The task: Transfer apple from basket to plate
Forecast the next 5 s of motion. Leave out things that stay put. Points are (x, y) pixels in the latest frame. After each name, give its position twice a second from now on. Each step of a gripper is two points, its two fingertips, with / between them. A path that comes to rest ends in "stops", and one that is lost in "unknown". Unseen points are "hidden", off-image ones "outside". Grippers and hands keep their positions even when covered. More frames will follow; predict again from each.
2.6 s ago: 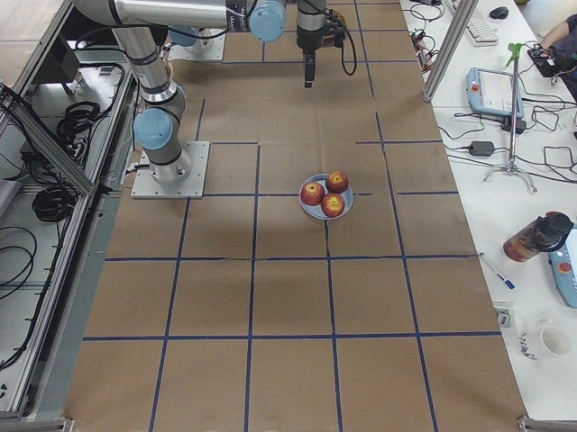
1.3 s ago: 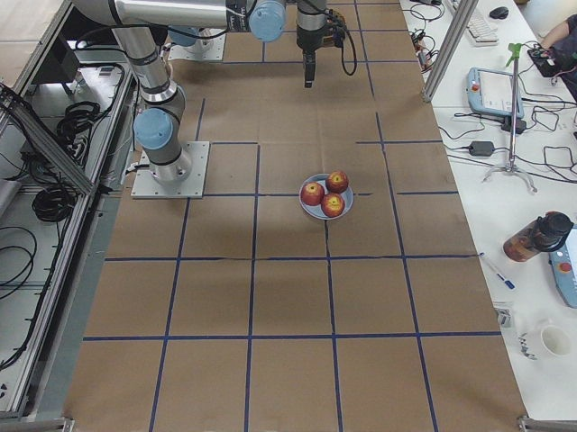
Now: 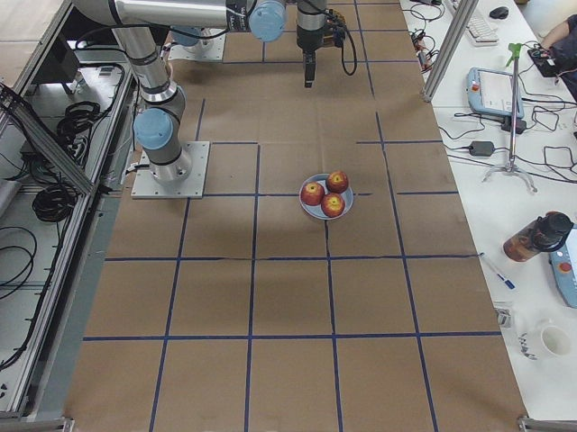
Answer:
red-yellow apple: hidden hidden hidden hidden hidden hidden hidden (326, 65) (323, 83) (321, 90) (321, 90)
right gripper: outside outside (313, 23)/(315, 15) (313, 24)/(315, 16) (313, 25)/(315, 18) (314, 21)/(316, 14) (319, 38)/(322, 31) (323, 69)/(327, 60) (320, 86)/(325, 78) (319, 94)/(324, 84) (318, 82)/(323, 72)

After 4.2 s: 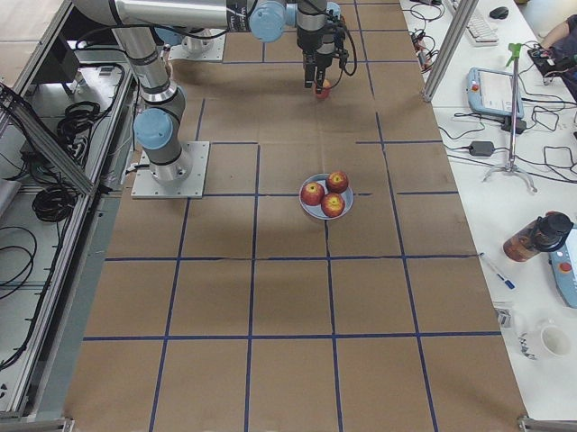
left gripper: (308, 87)/(308, 79) (308, 87)/(308, 79) (310, 85)/(310, 77) (312, 82)/(312, 73) (318, 78)/(318, 69) (325, 76)/(324, 65) (325, 87)/(324, 75) (326, 93)/(325, 81) (328, 89)/(327, 78) (329, 86)/(328, 75) (331, 101)/(330, 90)
right gripper: (319, 93)/(324, 84) (318, 94)/(324, 84) (318, 73)/(323, 63) (317, 47)/(321, 38) outside outside outside outside outside outside outside

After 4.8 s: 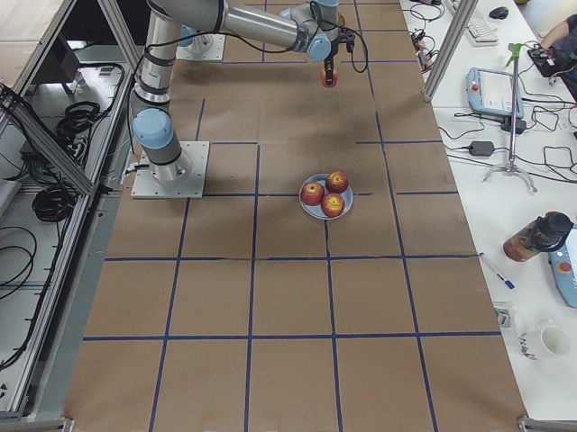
red-yellow apple: (329, 77) (330, 111) (332, 145) (332, 168) (331, 174) (329, 181) stops
left gripper: (330, 84)/(329, 74) (333, 118)/(331, 108) (336, 153)/(333, 142) (337, 176)/(334, 164) (336, 182)/(333, 170) (335, 188)/(332, 175) (335, 173)/(332, 160) (335, 153)/(333, 140) (333, 134)/(331, 120) (322, 115)/(321, 104) (311, 97)/(310, 87)

